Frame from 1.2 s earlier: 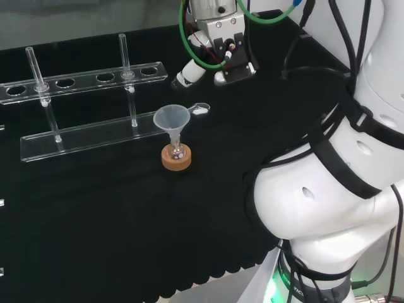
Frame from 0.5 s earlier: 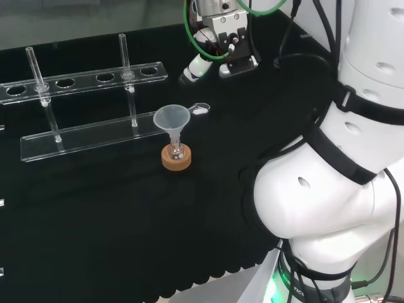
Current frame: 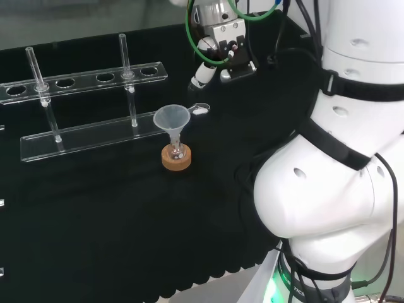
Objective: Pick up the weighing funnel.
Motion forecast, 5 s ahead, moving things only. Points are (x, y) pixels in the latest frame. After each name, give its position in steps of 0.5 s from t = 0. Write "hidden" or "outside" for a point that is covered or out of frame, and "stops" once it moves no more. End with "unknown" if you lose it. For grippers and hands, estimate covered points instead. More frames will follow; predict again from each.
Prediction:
robot's hand: (201, 75) (202, 92) (202, 102) (205, 109) (206, 108) (206, 108) (205, 109) (208, 110) (207, 110) (205, 114) (205, 114)

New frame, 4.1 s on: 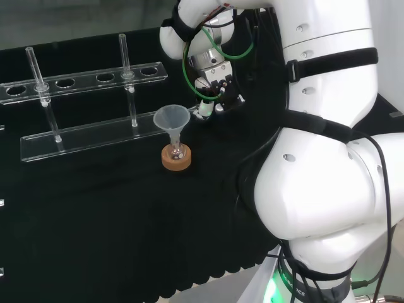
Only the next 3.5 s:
clear glass weighing funnel with white powder: (196, 110) (196, 110) (196, 110) (197, 110) (198, 110) (201, 108) (210, 97) (219, 86)
robot's hand: (206, 111) (205, 114) (204, 115) (204, 115) (204, 114) (215, 110) (226, 101) (235, 91)

